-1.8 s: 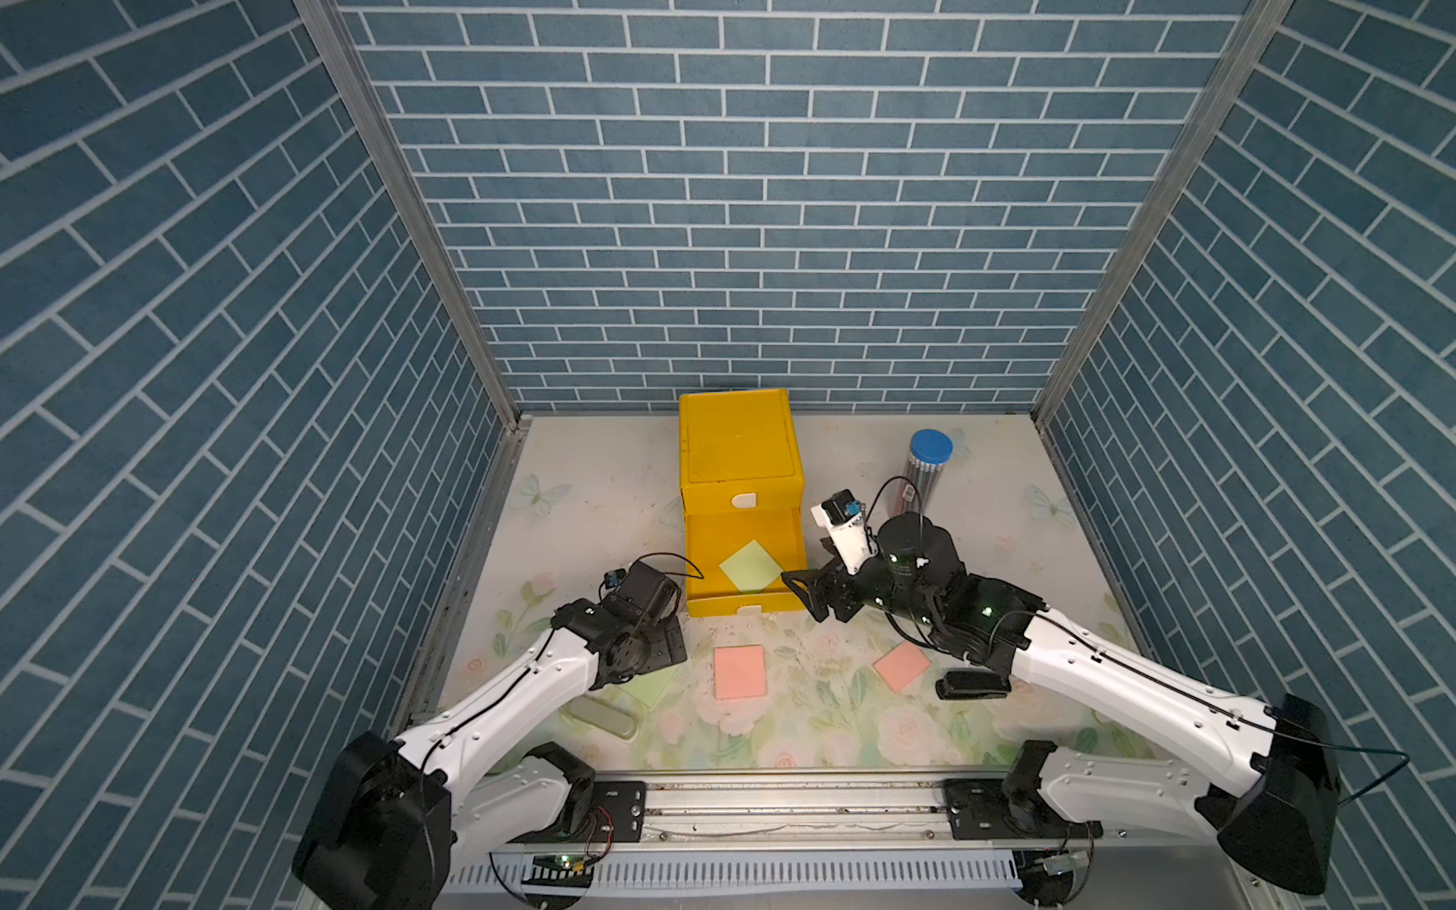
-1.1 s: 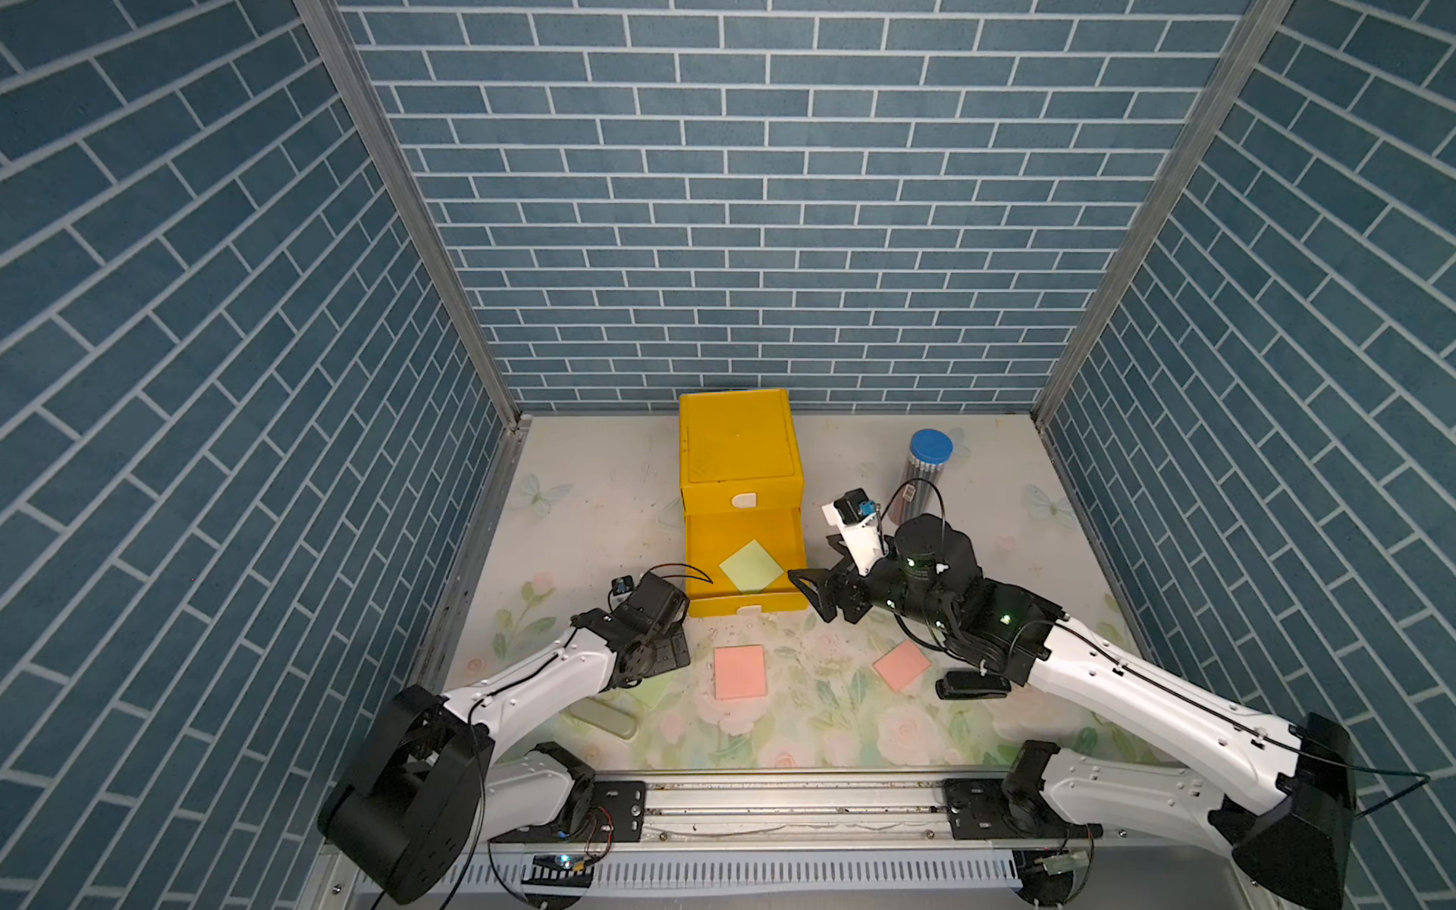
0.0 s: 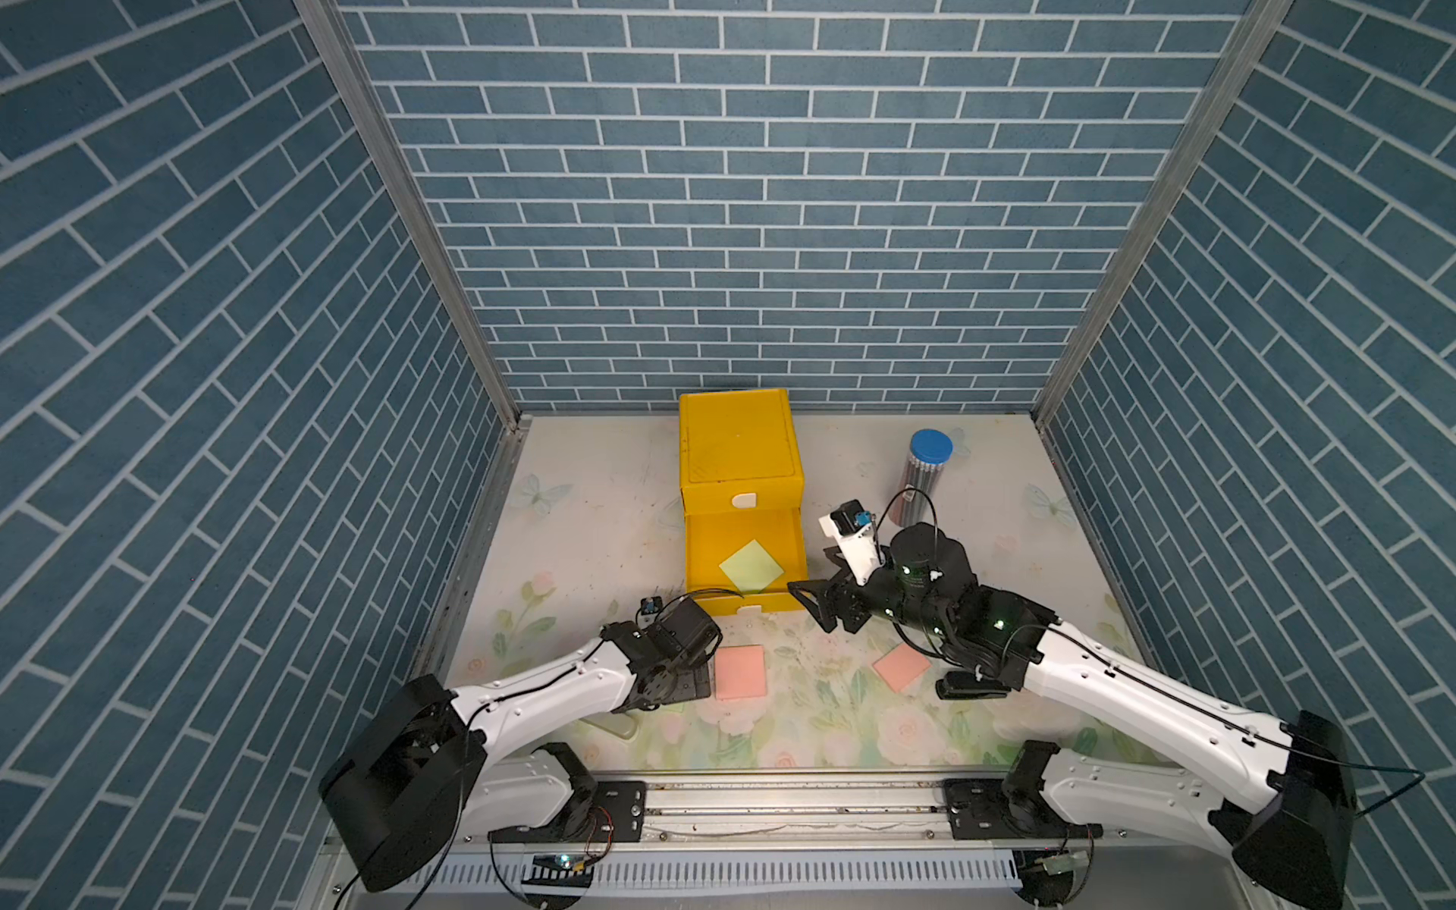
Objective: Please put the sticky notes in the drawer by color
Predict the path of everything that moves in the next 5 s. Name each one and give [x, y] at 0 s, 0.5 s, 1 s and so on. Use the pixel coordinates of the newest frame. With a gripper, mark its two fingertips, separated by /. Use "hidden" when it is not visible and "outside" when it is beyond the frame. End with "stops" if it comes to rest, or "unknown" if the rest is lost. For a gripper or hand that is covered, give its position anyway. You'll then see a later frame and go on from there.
green sticky note pad: [751, 566] [751, 566] [751, 566] [751, 566] [751, 566] [751, 566] [751, 566] [751, 566] [751, 566] [750, 557] [749, 535]
yellow drawer with white handle: [746, 562] [746, 562] [746, 562] [746, 562] [746, 562] [746, 562] [746, 562] [746, 562] [746, 562] [746, 552] [746, 515]
robot's left gripper: [636, 692]/[695, 682] [647, 684]/[705, 677] [657, 681]/[705, 676] [647, 679]/[696, 673] [641, 655]/[693, 646] [702, 558]/[753, 559] [739, 533]/[788, 539] [746, 530]/[799, 536] [712, 418]/[767, 410] [655, 455]/[704, 443] [677, 450]/[723, 440]
robot's right gripper: [790, 586]/[825, 554] [791, 593]/[825, 563] [795, 594]/[829, 564] [797, 593]/[831, 564] [836, 571]/[877, 553] [839, 605]/[876, 587] [845, 604]/[882, 587] [837, 610]/[870, 592] [767, 657]/[790, 631] [738, 632]/[762, 603] [733, 567]/[760, 538]

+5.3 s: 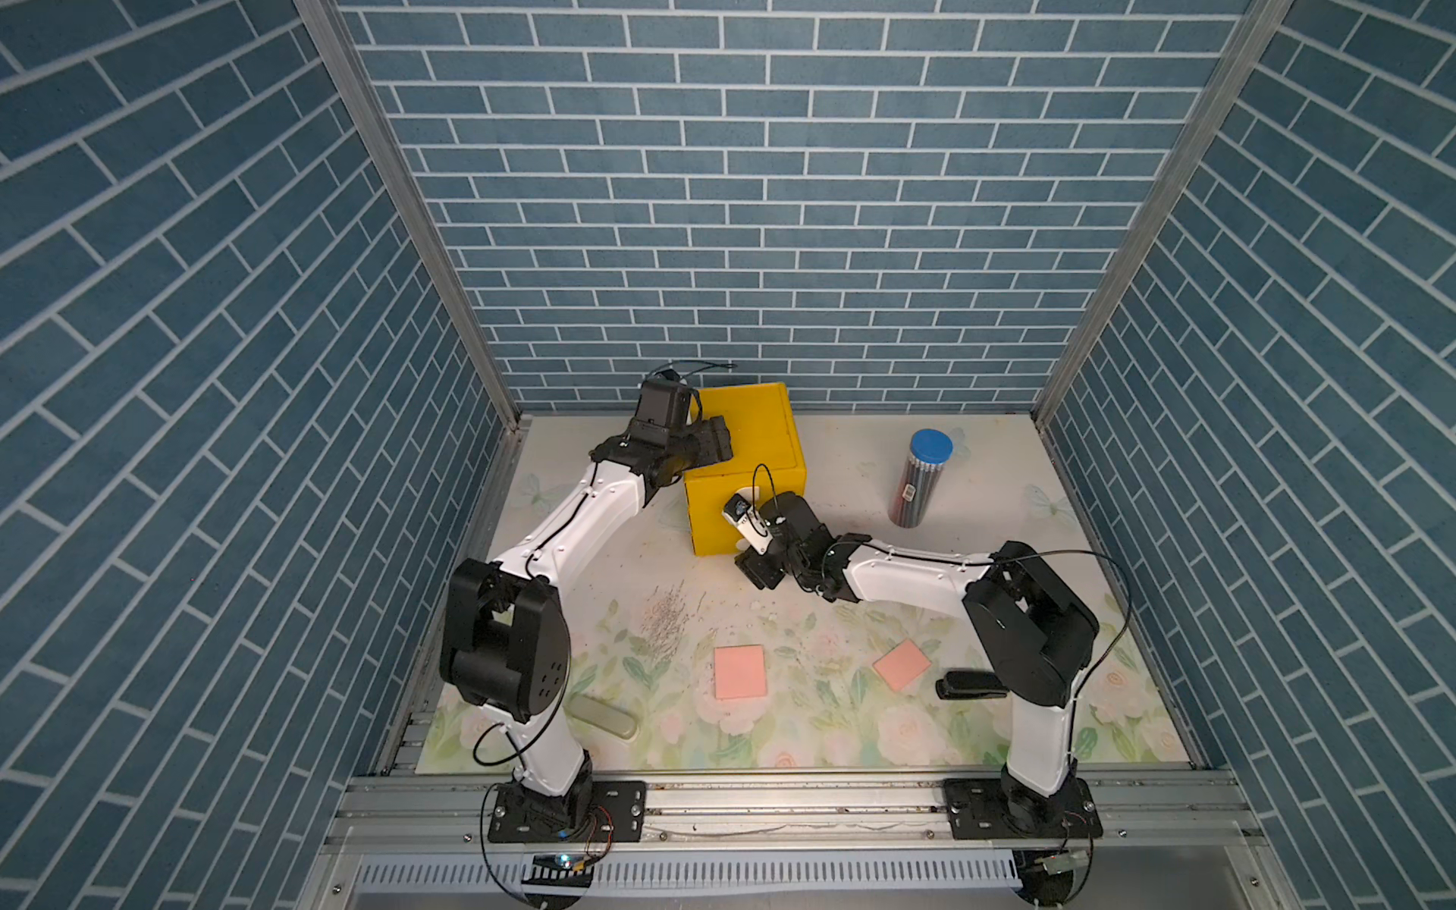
yellow drawer with white handle: [746, 512] [749, 507] [749, 507] [749, 510] [750, 521] [751, 555] stops
robot's left gripper: [684, 446]/[729, 436] [686, 441]/[731, 432] [686, 442]/[731, 432] [685, 444]/[731, 435] [686, 445]/[731, 436] [686, 449]/[732, 439] [684, 453]/[735, 441] [677, 434]/[729, 420] [673, 462]/[723, 452] [671, 473]/[723, 466] [665, 470]/[719, 464]
robot's right gripper: [738, 558]/[763, 528] [753, 567]/[777, 526] [764, 575]/[767, 531] [753, 570]/[755, 530] [752, 573]/[750, 535] [759, 629]/[757, 593] [749, 637]/[750, 596] [746, 597]/[761, 556] [875, 649]/[918, 647] [879, 681]/[924, 690] [867, 656]/[912, 665]

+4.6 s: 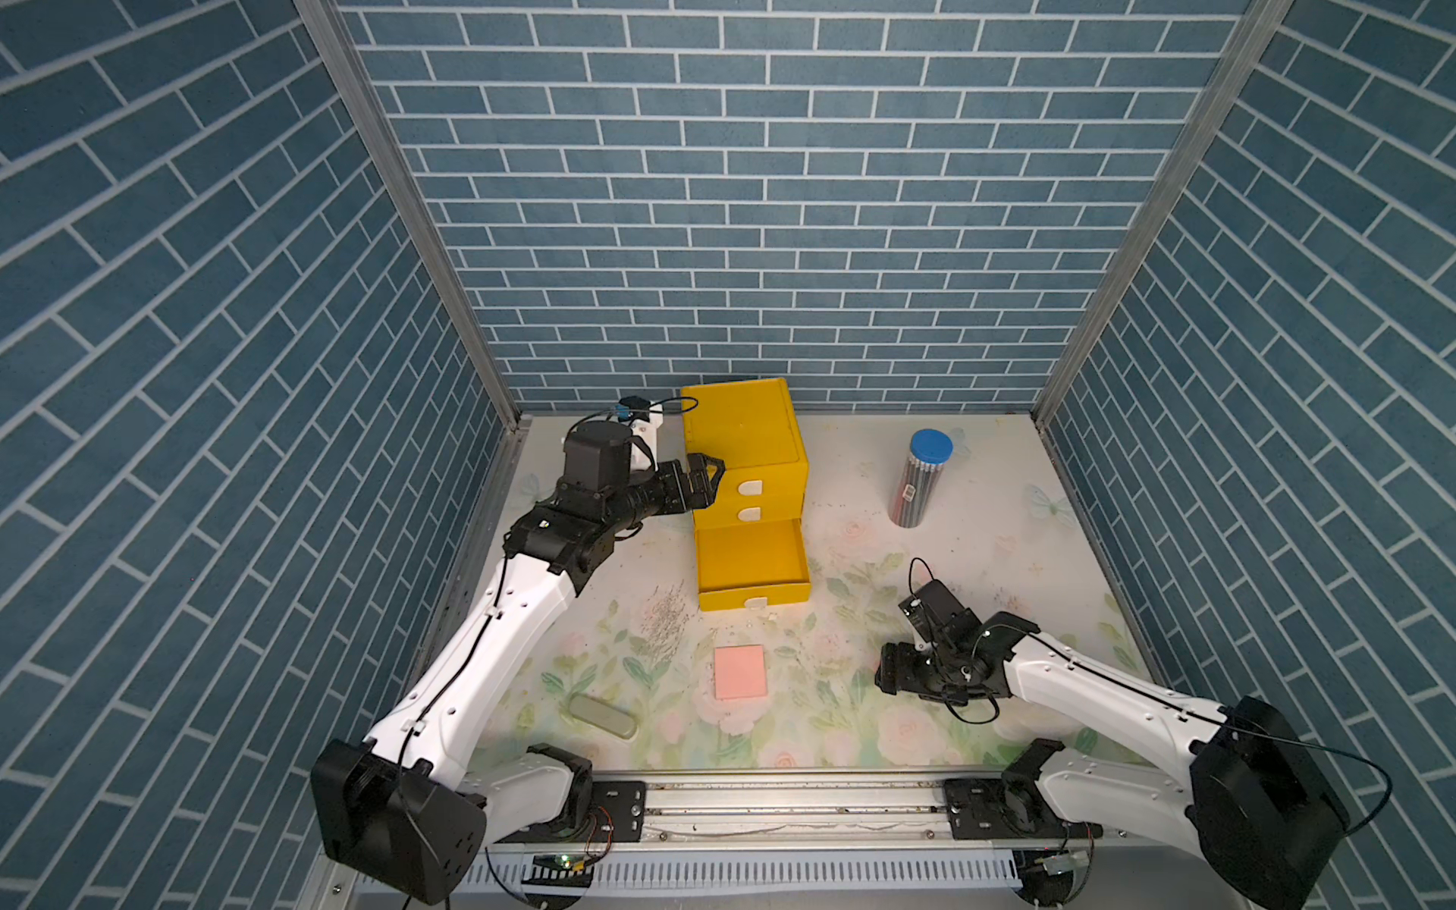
pink sticky note pad: hidden hidden [889, 653] [888, 643] [886, 629] [833, 587] [789, 562] hidden [778, 562] stops
robot's left gripper: [670, 472]/[722, 465] [665, 471]/[718, 466] [664, 477]/[718, 472] [668, 478]/[720, 472] [667, 484]/[720, 479] [662, 514]/[714, 510] [655, 584]/[707, 583] [666, 638]/[720, 638] [692, 662]/[751, 672] [701, 674]/[760, 685] [713, 671]/[772, 682]
robot's right gripper: [877, 680]/[923, 690] [863, 649]/[906, 656] [867, 650]/[905, 650] [870, 652]/[902, 649] [872, 639]/[902, 636] [814, 563]/[843, 559] [768, 557]/[796, 551] [761, 563]/[792, 554] [763, 567]/[797, 557] [813, 568]/[849, 564] [821, 604]/[857, 601]

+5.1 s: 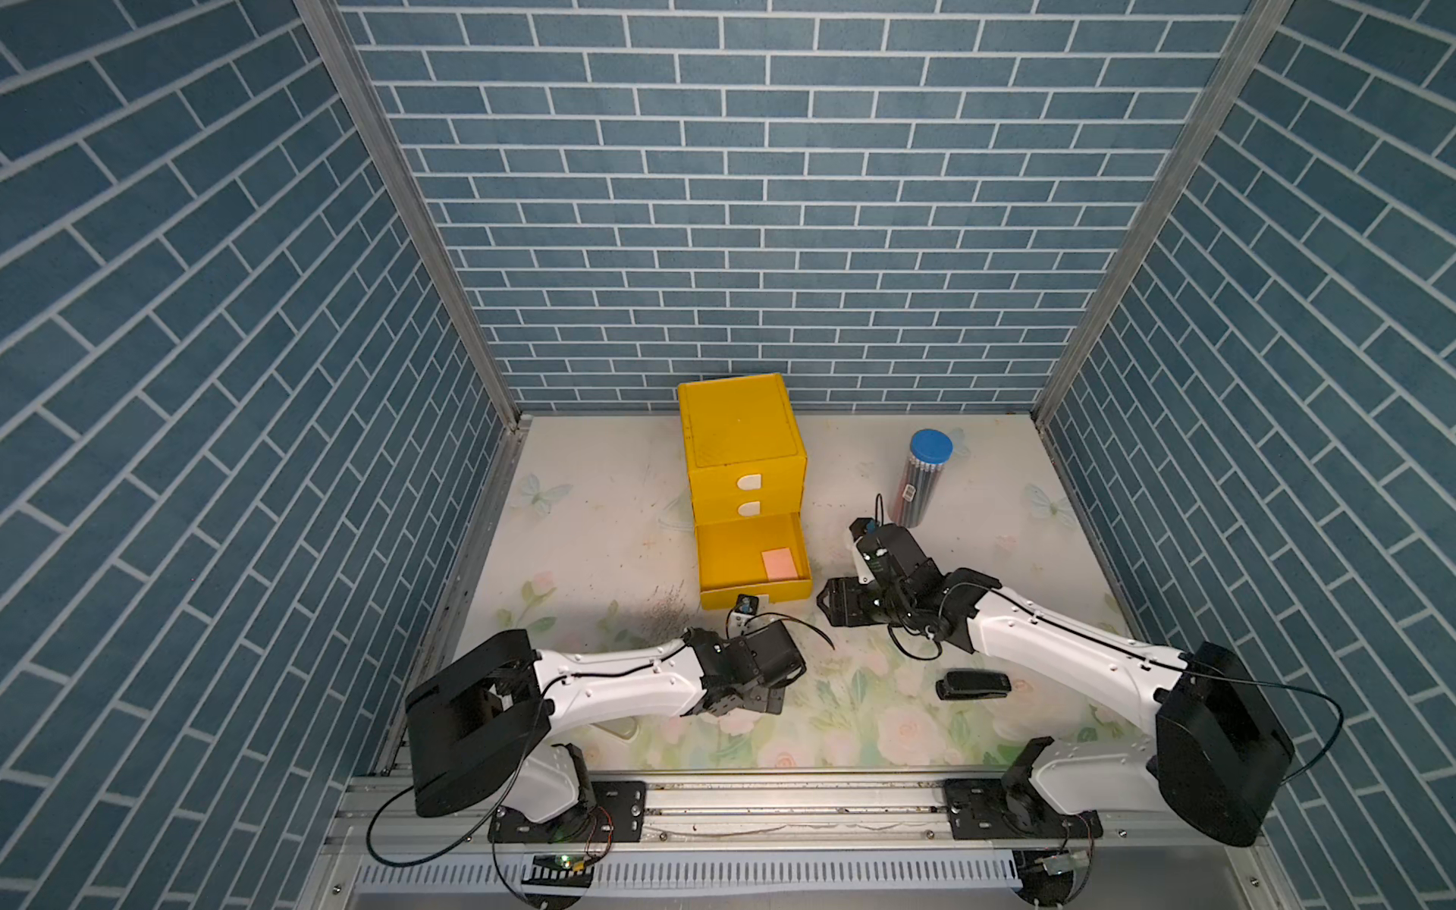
robot's left gripper: [712, 672]/[771, 684] [716, 677]/[774, 691] [727, 675]/[777, 688] [718, 658]/[768, 673] [710, 579]/[762, 587] [707, 623]/[765, 641] [706, 650]/[760, 674] [707, 651]/[758, 679] [712, 653]/[761, 681] [721, 657]/[761, 679] [721, 643]/[760, 662]
robot's right gripper: [819, 600]/[854, 598] [821, 607]/[856, 605] [824, 602]/[859, 600] [826, 605]/[860, 603] [826, 612]/[859, 610] [823, 624]/[855, 621] stops

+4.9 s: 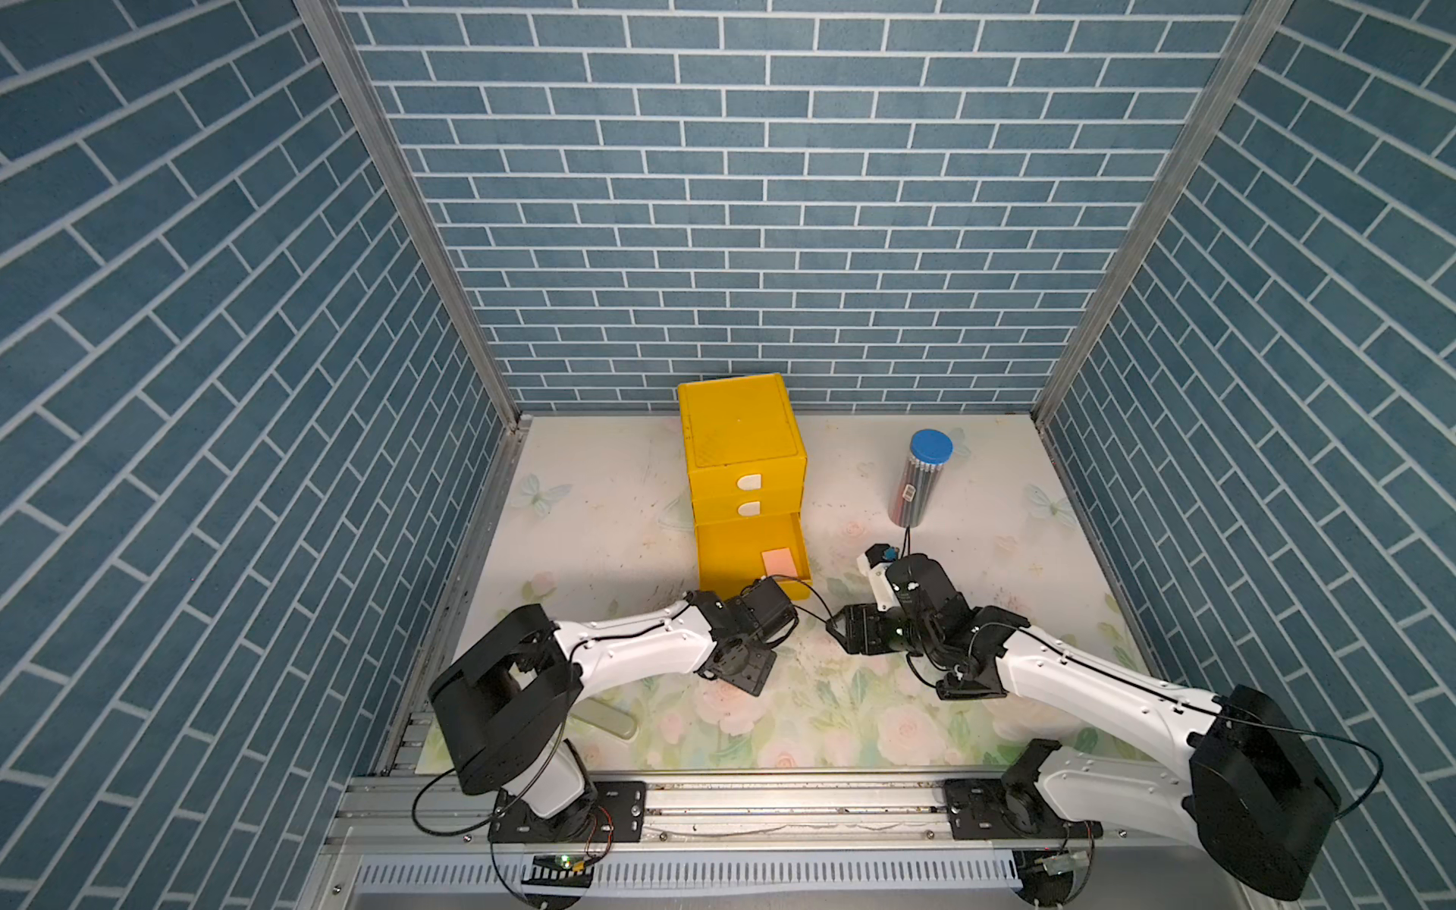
yellow drawer with white handle: [753, 560] [753, 560] [753, 560] [753, 560] [753, 560] [753, 560] [753, 560] [751, 543] [747, 522] [742, 500] [742, 500]
robot's left gripper: [717, 653]/[756, 674] [733, 595]/[777, 611] [715, 554]/[757, 565] [715, 557]/[758, 569] [713, 555]/[760, 566] [752, 508]/[804, 519] [684, 406]/[739, 401] [665, 435]/[711, 428] [671, 436]/[714, 429] [674, 436]/[717, 429] [660, 423]/[715, 415]
robot's right gripper: [827, 626]/[860, 623] [828, 623]/[861, 620] [829, 623]/[862, 620] [827, 622]/[860, 619] [823, 623]/[856, 620] [809, 614]/[838, 611] [754, 621]/[781, 610] [741, 597]/[769, 582] [730, 564]/[760, 545] [723, 552]/[755, 532] [737, 535]/[774, 512]

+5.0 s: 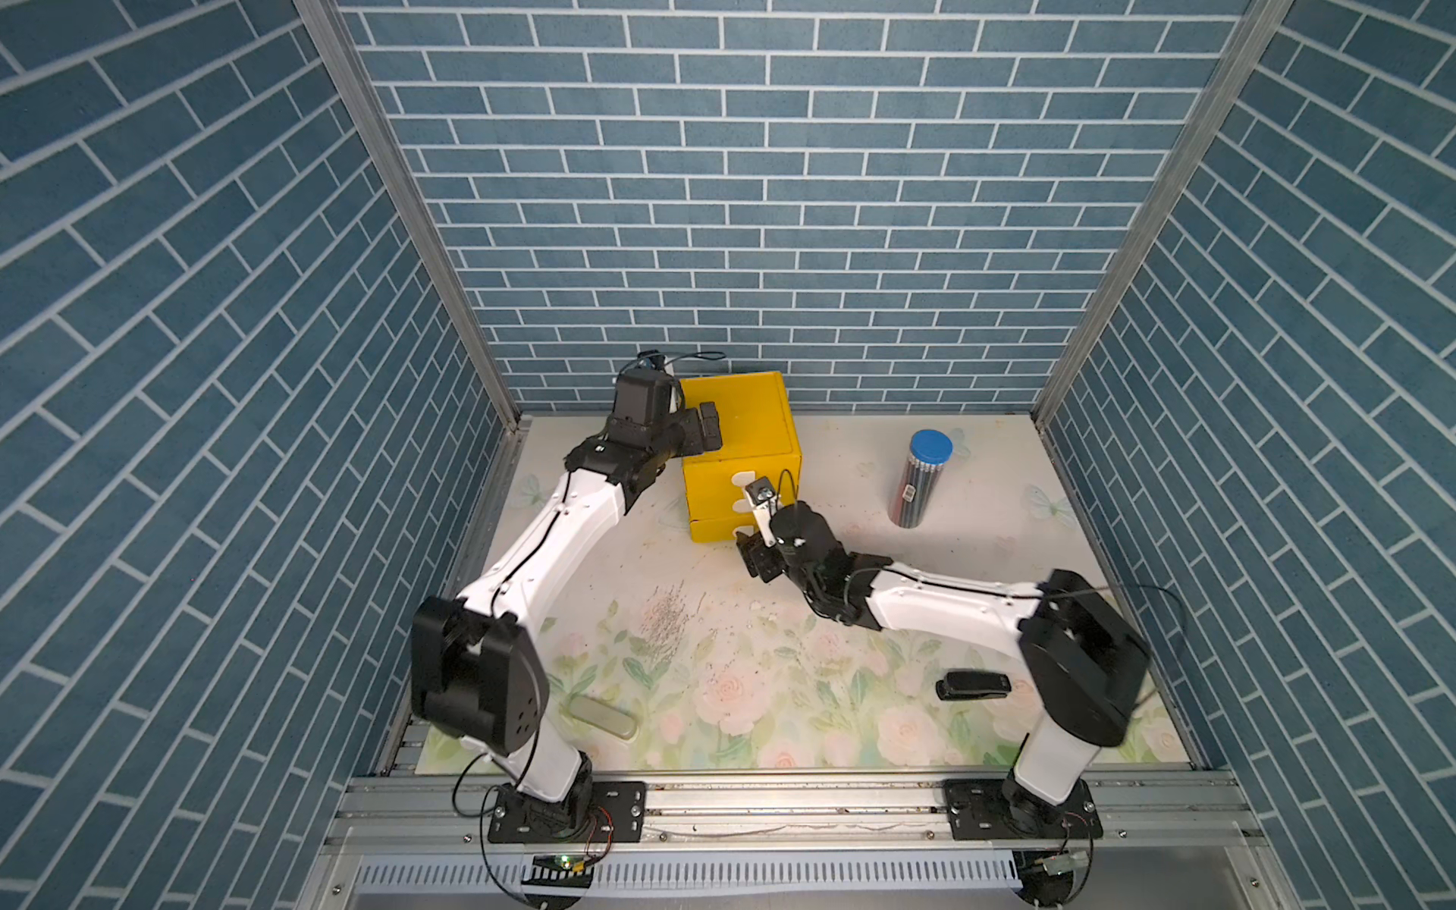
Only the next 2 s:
robot's left gripper: [660, 423]/[715, 415] [561, 464]/[624, 455] [564, 536]/[623, 531] stops
robot's right gripper: [737, 535]/[774, 512] [895, 506]/[959, 486] [953, 556]/[1013, 551] [954, 533]/[1013, 531] [954, 533]/[1013, 531]

